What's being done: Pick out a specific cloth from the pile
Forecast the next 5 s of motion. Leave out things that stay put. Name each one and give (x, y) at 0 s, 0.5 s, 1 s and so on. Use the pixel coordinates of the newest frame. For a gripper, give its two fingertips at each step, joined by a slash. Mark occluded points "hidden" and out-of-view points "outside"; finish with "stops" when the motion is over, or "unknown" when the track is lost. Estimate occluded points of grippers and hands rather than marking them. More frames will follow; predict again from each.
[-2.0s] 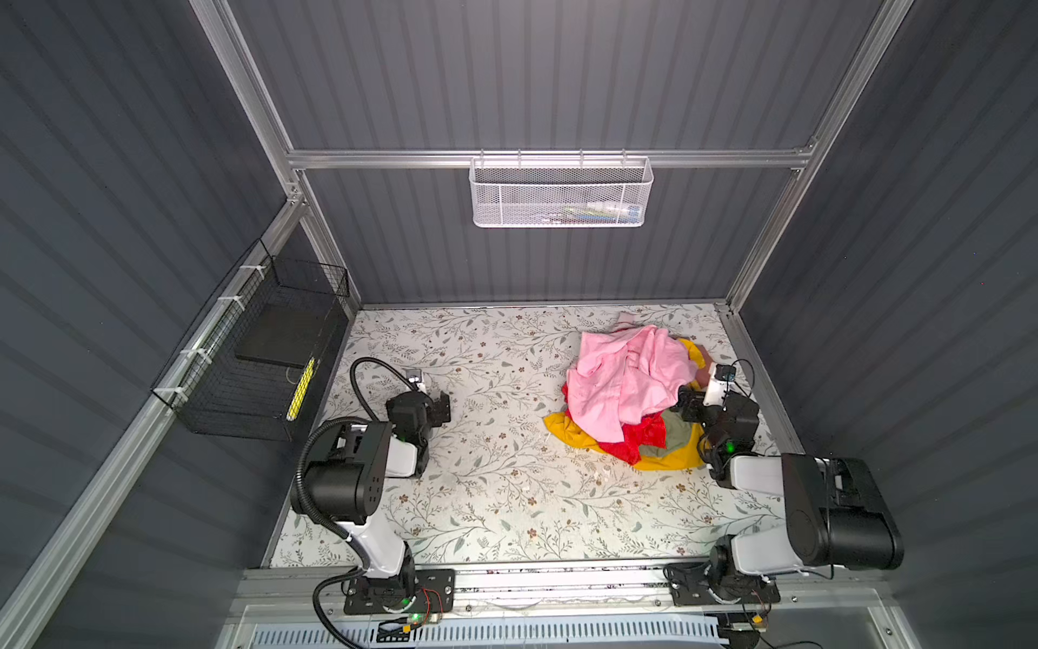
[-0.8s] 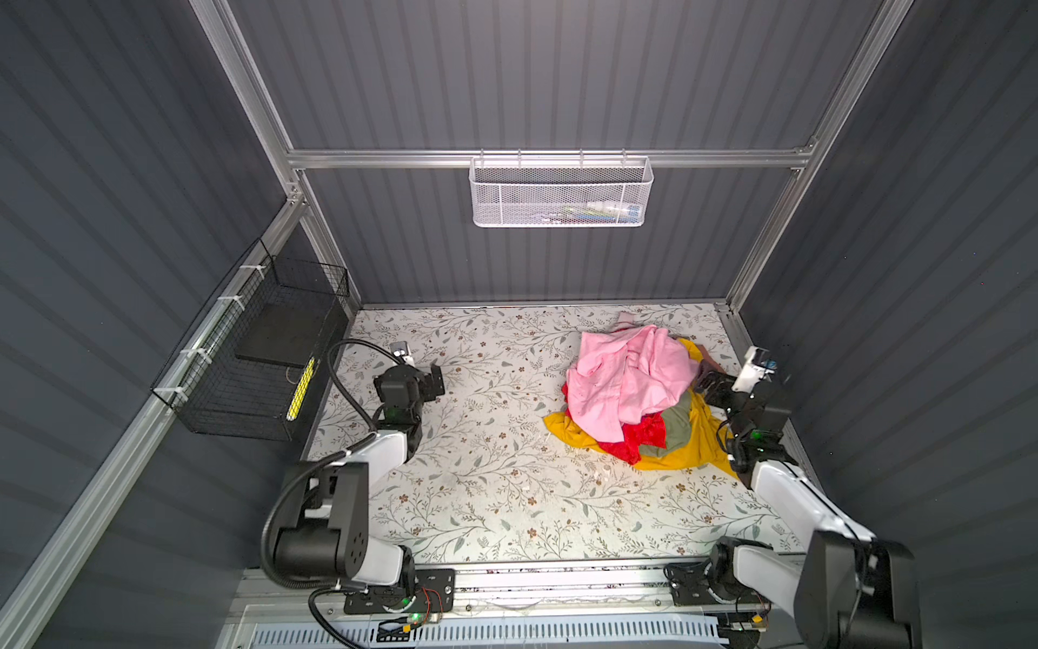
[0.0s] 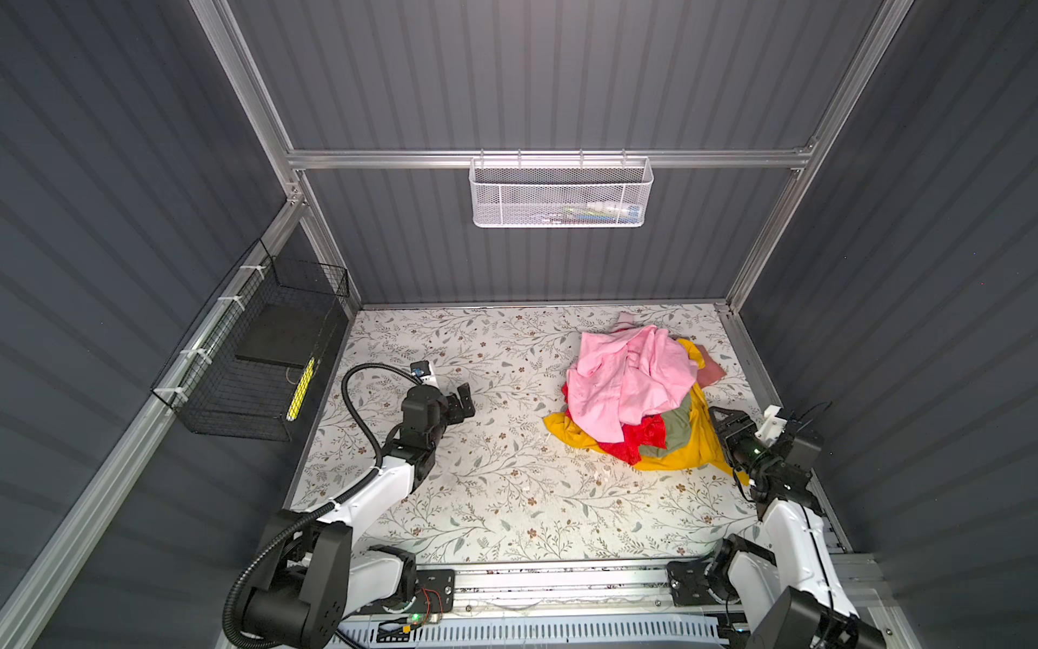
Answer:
yellow cloth: (659, 425) (659, 425) (659, 425) (659, 421) (666, 417) (672, 412) (676, 409) (671, 399) (652, 394) (634, 403) (621, 406)
red cloth: (628, 432) (628, 432) (628, 432) (628, 430) (634, 422) (630, 413) (628, 412) (624, 411) (616, 415) (615, 426) (617, 433)
olive green cloth: (668, 427) (668, 427) (668, 427) (670, 422) (670, 407) (667, 389) (668, 389) (660, 389) hidden (662, 406) (662, 406)
left gripper: (422, 385)/(467, 383) (423, 388)/(469, 386) (423, 389)/(467, 388) (423, 391)/(467, 389) (428, 393)/(473, 394) (435, 392)/(481, 395) (445, 394)/(491, 397) (446, 394)/(491, 398) (449, 397)/(495, 400) stops
right gripper: (717, 428)/(712, 407) (707, 469)/(697, 438) (699, 457)/(691, 443) (694, 432)/(692, 425) (702, 401)/(702, 395) (700, 380)/(702, 373) (707, 372)/(708, 366) (696, 350)/(698, 343) (646, 340)/(649, 333) (594, 364)/(599, 359) (563, 390)/(568, 386)

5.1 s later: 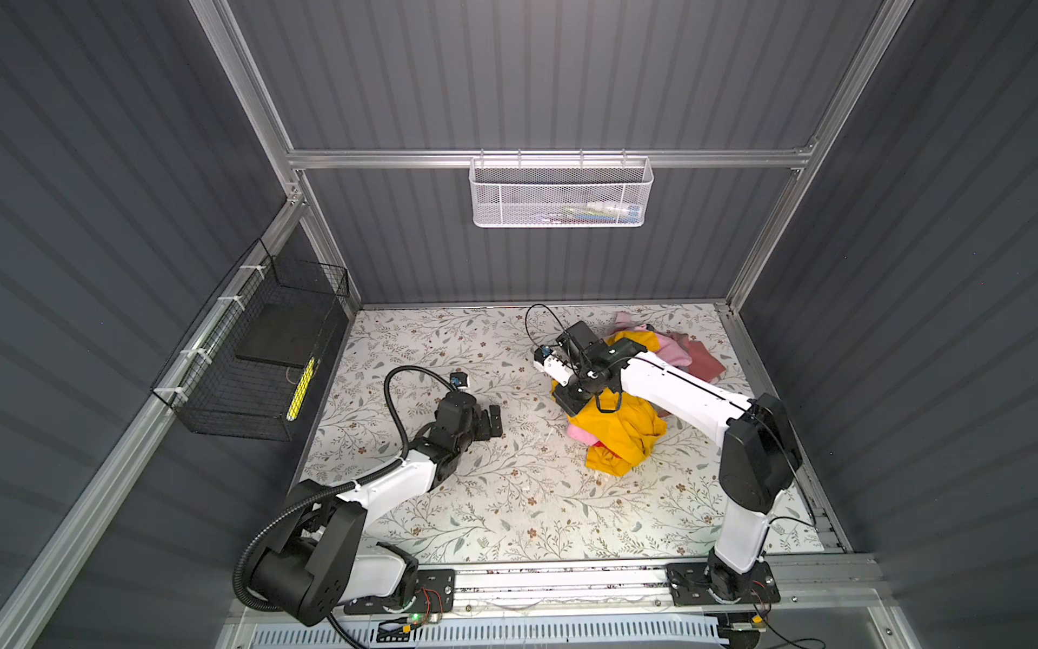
yellow cloth: (618, 406) (625, 408) (629, 406) (630, 402) (634, 398) (634, 380) (634, 365) (628, 359) (579, 342) (503, 357) (466, 376)
olive green cloth: (662, 406) (664, 406) (666, 406) (668, 407) (668, 409) (664, 411) (662, 415) (664, 423) (667, 433) stops
left gripper: (454, 401)/(498, 406) (477, 394)/(522, 401) (525, 381)/(563, 397) (585, 366)/(606, 388) (604, 363)/(611, 370) (617, 341)/(623, 347) (622, 317)/(629, 323) (616, 302)/(623, 309) (565, 283)/(572, 291) (489, 286)/(495, 292) (475, 313)/(481, 318)
right gripper: (556, 396)/(561, 391) (561, 390)/(577, 375) (599, 385)/(615, 364) (658, 386)/(664, 364) (666, 396)/(671, 378) (663, 396)/(667, 384) (660, 394)/(665, 386) (664, 395)/(669, 386) (662, 397)/(666, 389) (669, 396)/(672, 388) (671, 397)/(674, 389)

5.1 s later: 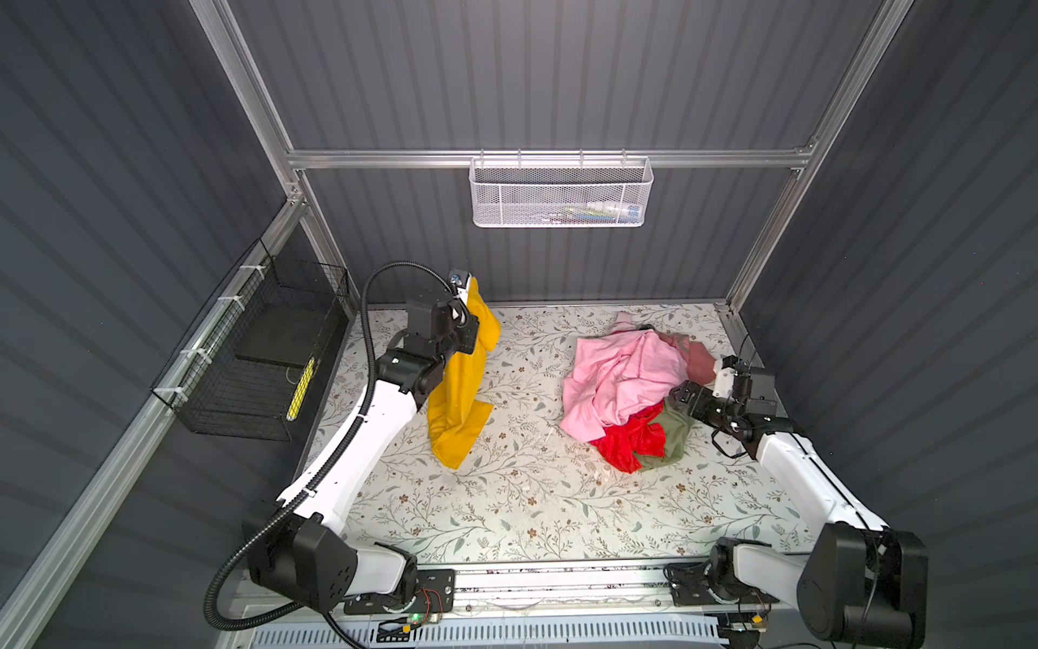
yellow cloth: (459, 380) (469, 411) (468, 423) (467, 423) (466, 423) (466, 423) (469, 414) (474, 390) (453, 339) (444, 358) (449, 361)
left gripper: (472, 318)/(478, 323) (461, 372)/(470, 376) (446, 404)/(461, 412) (447, 401)/(473, 414) (468, 412)/(489, 428) (489, 424)/(506, 441) (494, 412)/(502, 418) (499, 377)/(507, 382) (489, 342)/(497, 347) (476, 358)/(484, 363) (471, 361)/(488, 377)

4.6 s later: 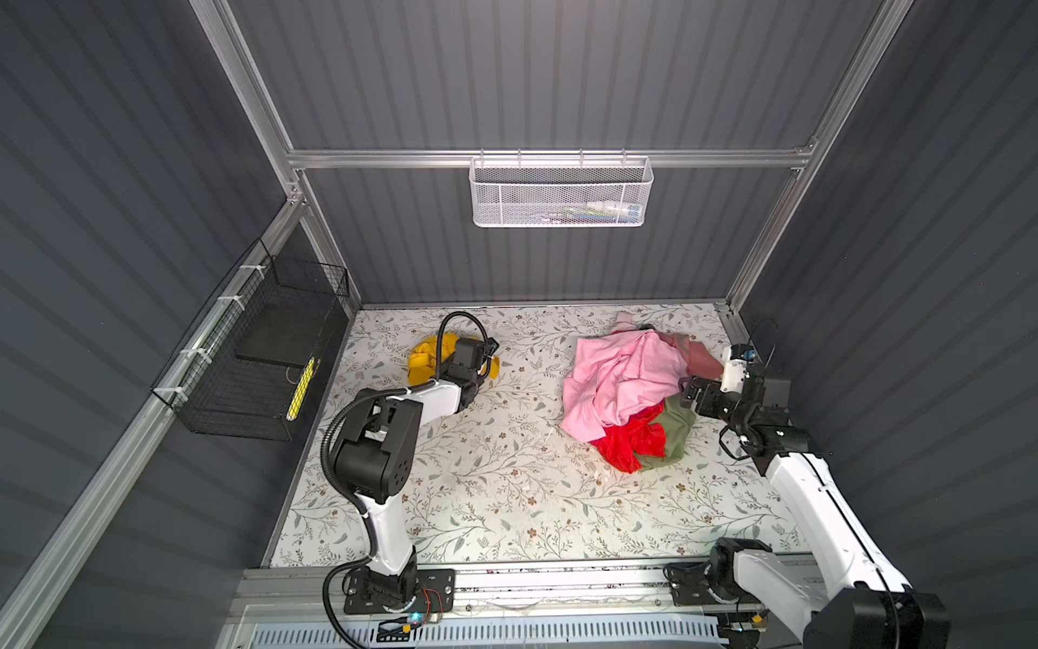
left gripper: (477, 360)/(487, 367) (469, 361)/(489, 379) (460, 358)/(491, 379) (440, 349)/(480, 360) (439, 350)/(469, 361) (457, 351)/(472, 370) (460, 343)/(470, 363) (439, 348)/(466, 360) (404, 378)/(463, 378) (392, 393)/(454, 392) (389, 400)/(447, 397)
right gripper: (680, 388)/(683, 380) (682, 390)/(686, 381) (684, 392)/(691, 377) (687, 393)/(696, 372) (687, 393)/(695, 372) (685, 393)/(692, 372) (684, 391)/(691, 371) (683, 394)/(695, 375) (678, 405)/(703, 390) (671, 402)/(707, 391) (668, 392)/(713, 385)

